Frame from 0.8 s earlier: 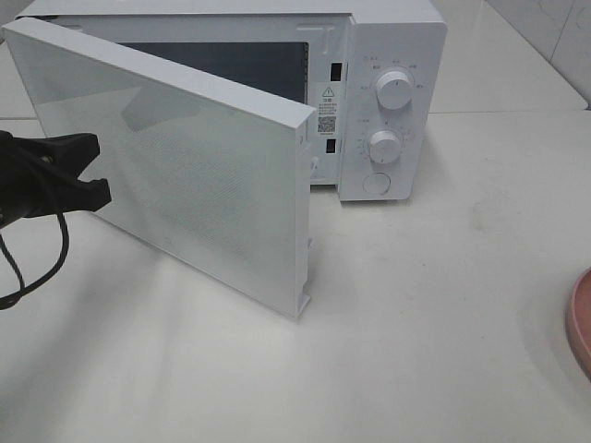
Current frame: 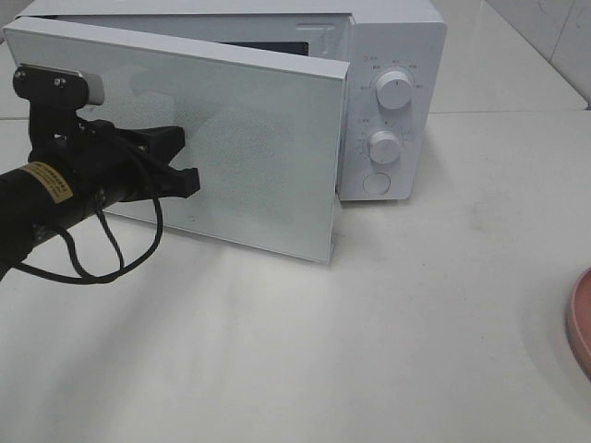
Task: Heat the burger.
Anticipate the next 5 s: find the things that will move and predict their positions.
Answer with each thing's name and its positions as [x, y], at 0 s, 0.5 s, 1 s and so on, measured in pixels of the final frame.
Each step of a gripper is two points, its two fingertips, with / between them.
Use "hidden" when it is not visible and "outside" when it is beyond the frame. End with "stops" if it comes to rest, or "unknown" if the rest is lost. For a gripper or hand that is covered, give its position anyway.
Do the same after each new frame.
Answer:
white microwave door: [189, 138] [192, 120] [192, 113] stops
black robot gripper: [182, 138]/[197, 181] [220, 112]/[238, 150] [264, 105]/[281, 145] [291, 92]/[308, 133] [251, 128]/[272, 159] [203, 182]/[218, 218] [152, 240]/[161, 284] [57, 221]/[67, 277] outside outside outside

